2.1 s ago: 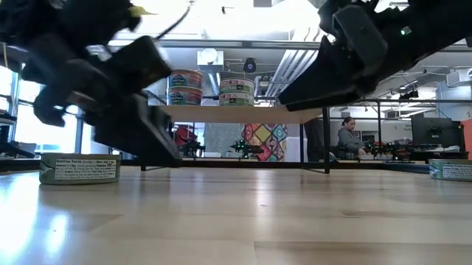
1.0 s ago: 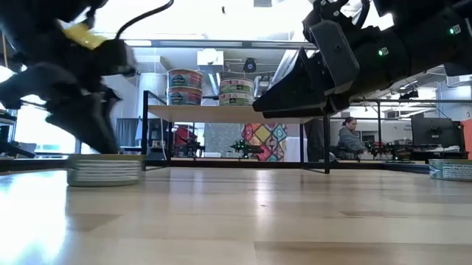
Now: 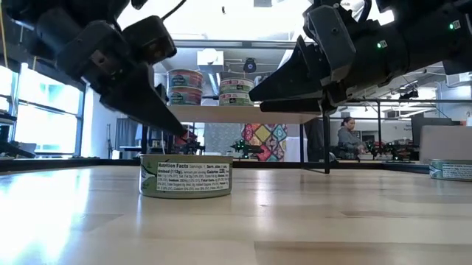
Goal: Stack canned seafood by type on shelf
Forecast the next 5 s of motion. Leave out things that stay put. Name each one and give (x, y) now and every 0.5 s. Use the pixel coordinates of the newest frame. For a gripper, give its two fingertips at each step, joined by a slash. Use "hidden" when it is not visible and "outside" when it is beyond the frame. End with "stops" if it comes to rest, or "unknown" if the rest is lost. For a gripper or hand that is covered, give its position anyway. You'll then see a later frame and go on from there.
green tuna can: (186, 176) (186, 176) (186, 176) (201, 175) (201, 164) (214, 142) (227, 140) (240, 138) (251, 128) (261, 88) (245, 81)
robot's left gripper: (186, 132)/(183, 130) (145, 132)/(112, 139) (156, 150)/(134, 159) (163, 168)/(160, 170) (176, 144)/(176, 144) (198, 113)/(198, 113) (211, 102)/(211, 102) (200, 108)/(196, 108) (202, 107)/(184, 108) (243, 88)/(222, 92) (245, 93)/(237, 99)
robot's right gripper: (251, 96)/(260, 108) (251, 96)/(260, 107) (250, 95)/(260, 107) (249, 88)/(254, 100) (250, 99)/(240, 95) (243, 140)/(232, 115) (216, 152)/(213, 121) (236, 133)/(236, 119) (247, 133)/(250, 124) (258, 74)/(260, 76) (241, 64)/(247, 67)

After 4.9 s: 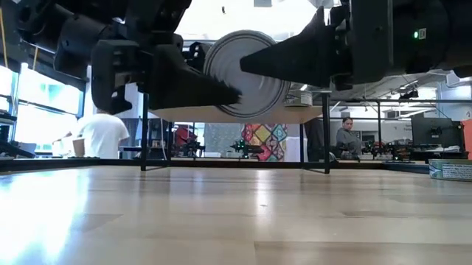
green tuna can: (247, 74) (237, 109) (239, 106) (245, 101) (264, 86) (282, 72) (289, 74) (287, 86) (289, 95) stops
robot's left gripper: (248, 92)/(236, 100) (235, 113)/(230, 122) (236, 113)/(232, 121) (236, 113)/(232, 121) (226, 118)/(219, 139) (204, 134)/(197, 152) stops
robot's right gripper: (243, 64)/(248, 66) (236, 74)/(241, 65) (246, 61)/(246, 53) (248, 94)/(246, 82) (270, 81)/(268, 77) (290, 27)/(291, 20) (281, 84)/(281, 79) (281, 93)/(280, 88) (284, 97)/(280, 87) (297, 68)/(295, 59) (406, 76)/(402, 80)

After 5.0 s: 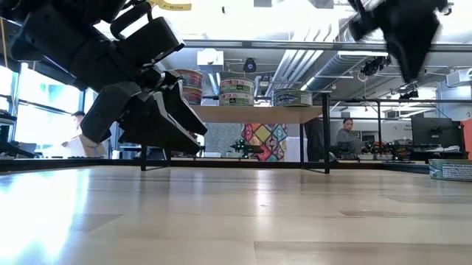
green tuna can: (456, 170) (444, 165) (432, 159) (420, 154) (386, 153) (369, 153) (348, 135) (316, 105) (288, 79) (274, 71) (260, 64)
robot's left gripper: (205, 132)/(198, 150) (206, 131)/(200, 148) (208, 128)/(202, 145) (210, 126)/(204, 143) (210, 126)/(204, 143) (209, 127)/(203, 143) (209, 127)/(203, 144) (200, 117)/(185, 141) (216, 93)/(189, 133) (233, 25)/(219, 77) (248, 48)/(236, 85)
robot's right gripper: (406, 76)/(402, 80) (435, 145)/(440, 139) (442, 168)/(448, 163) (405, 164)/(405, 164) (375, 119)/(376, 119) (385, 138)/(382, 131) (361, 157)/(360, 158) (311, 125)/(310, 137) (272, 52)/(269, 73) (246, 44)/(244, 64) (246, 46)/(244, 65)

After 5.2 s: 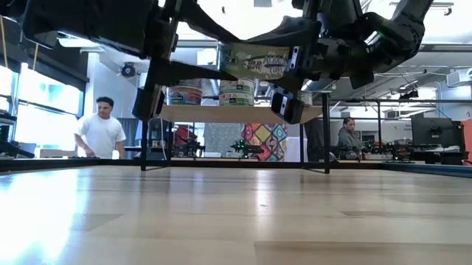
green tuna can: (254, 61) (242, 62) (212, 53) (171, 37) (162, 29) (164, 26) (213, 24) (291, 44) (294, 78) (293, 83) (293, 84)
robot's left gripper: (245, 51)/(236, 77) (235, 42)/(229, 64) (212, 83)/(204, 100) (152, 23)/(140, 27) (145, 2)/(130, 4) (150, 1)/(136, 4) (166, 39)/(151, 46) (170, 63)/(155, 72) (170, 73)/(153, 82) stops
robot's right gripper: (246, 45)/(243, 68) (248, 37)/(242, 76) (250, 70)/(249, 104) (264, 44)/(259, 45) (203, 33)/(200, 24) (183, 14)/(188, 14) (222, 5)/(222, 7) (298, 38)/(297, 30) (301, 79)/(299, 73) (300, 89)/(297, 81) (296, 84)/(295, 75)

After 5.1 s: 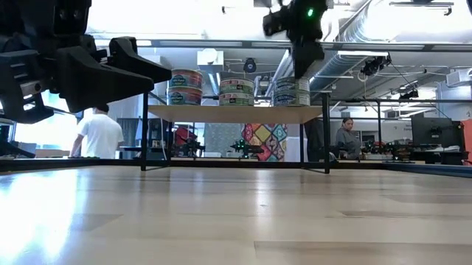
robot's left gripper: (169, 76)/(153, 86) (169, 80)/(153, 86) (189, 71)/(182, 61) (148, 63)/(147, 59) (124, 57)/(123, 56) (120, 73)/(120, 73) (115, 67)/(115, 67) (123, 65)/(123, 65) (126, 80)/(126, 80) stops
robot's right gripper: (296, 81)/(295, 71) (317, 40)/(318, 42) (333, 53)/(327, 67) (349, 33)/(336, 51) (371, 26)/(356, 44) (389, 39)/(375, 52) (379, 59)/(377, 61) (379, 55)/(379, 55) (375, 66)/(375, 66) stops

